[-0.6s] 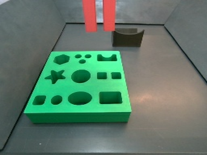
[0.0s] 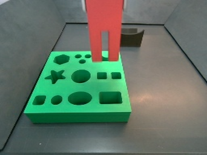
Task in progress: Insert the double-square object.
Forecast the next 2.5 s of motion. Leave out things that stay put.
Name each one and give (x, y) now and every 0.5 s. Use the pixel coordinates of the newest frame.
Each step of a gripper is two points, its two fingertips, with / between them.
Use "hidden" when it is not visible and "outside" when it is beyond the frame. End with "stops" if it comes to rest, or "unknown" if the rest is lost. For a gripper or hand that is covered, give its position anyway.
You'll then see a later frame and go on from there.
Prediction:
red double-square peg: (104, 23) (107, 35) (109, 45) (110, 52) (111, 60) (111, 65)
robot gripper: (85, 12)/(124, 10) (89, 26)/(126, 25) (92, 36)/(127, 38) (93, 43)/(127, 44) (95, 50)/(127, 52) (96, 57)/(126, 58)

